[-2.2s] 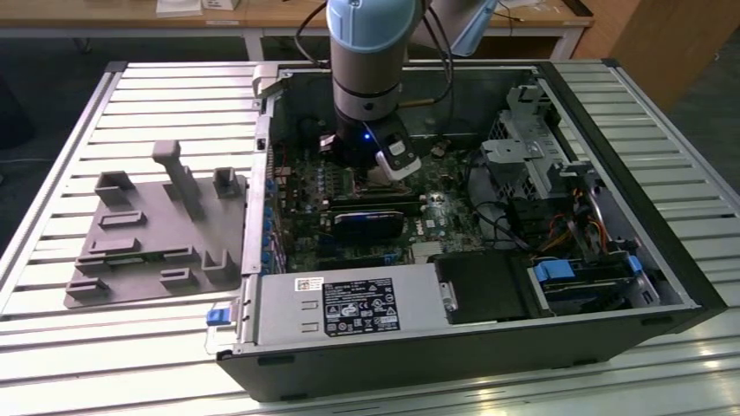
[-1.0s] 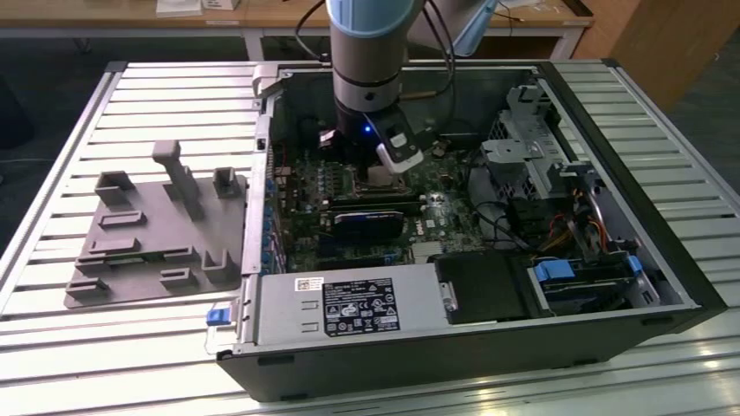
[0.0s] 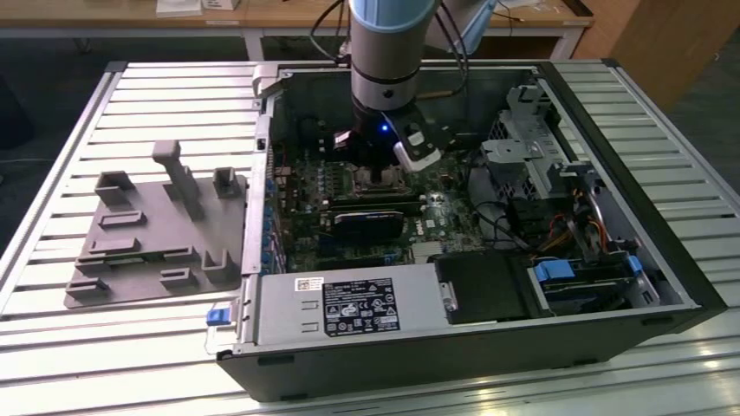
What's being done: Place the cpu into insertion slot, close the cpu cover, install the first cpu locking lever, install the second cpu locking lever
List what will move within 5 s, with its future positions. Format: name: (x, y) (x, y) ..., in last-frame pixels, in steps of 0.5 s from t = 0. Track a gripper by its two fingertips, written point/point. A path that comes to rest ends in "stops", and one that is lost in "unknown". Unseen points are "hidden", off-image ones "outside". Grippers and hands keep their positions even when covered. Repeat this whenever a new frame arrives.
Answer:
gripper: (376, 180)/(375, 180) (379, 180)/(379, 180) (380, 175)/(380, 175) (380, 168)/(380, 168) (380, 168)/(380, 168) (380, 168)/(380, 168) (380, 168)/(380, 168) (380, 168)/(380, 168) (377, 168)/(377, 168) (371, 168)/(371, 168) (363, 169)/(363, 169)

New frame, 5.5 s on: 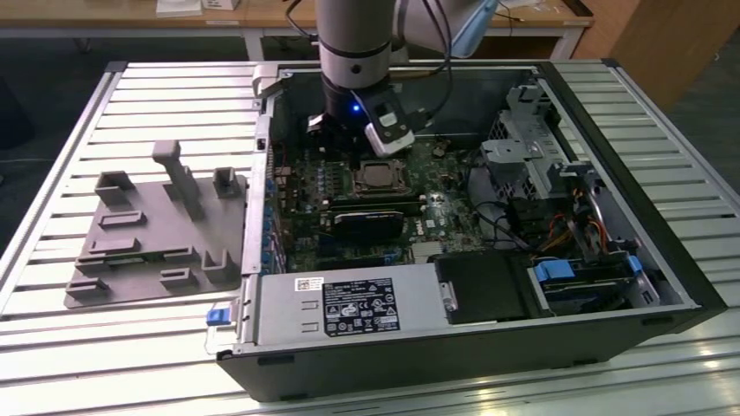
metal CPU locking lever: (348, 149) (348, 149) (348, 149) (348, 149) (348, 149) (348, 149) (348, 149) (350, 149) (359, 149) (370, 155) (369, 154)
gripper: (355, 169)/(355, 169) (349, 169)/(348, 169) (343, 167)/(343, 167) (340, 161)/(340, 161) (338, 154)/(337, 154) (336, 146)/(336, 146) (336, 145)/(336, 145) (339, 145)/(339, 145) (348, 144)/(348, 144) (359, 144)/(359, 144) (365, 144)/(365, 144)

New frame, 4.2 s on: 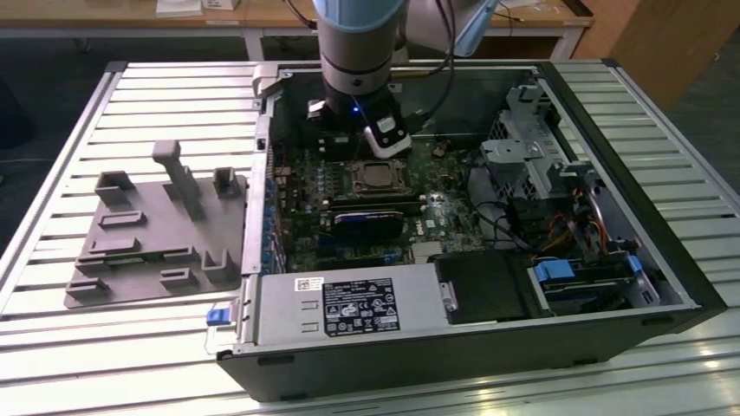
gripper: (353, 144)/(352, 144) (363, 144)/(362, 144) (366, 144)/(366, 144) (368, 145)/(367, 145) (371, 146)/(371, 146) stops

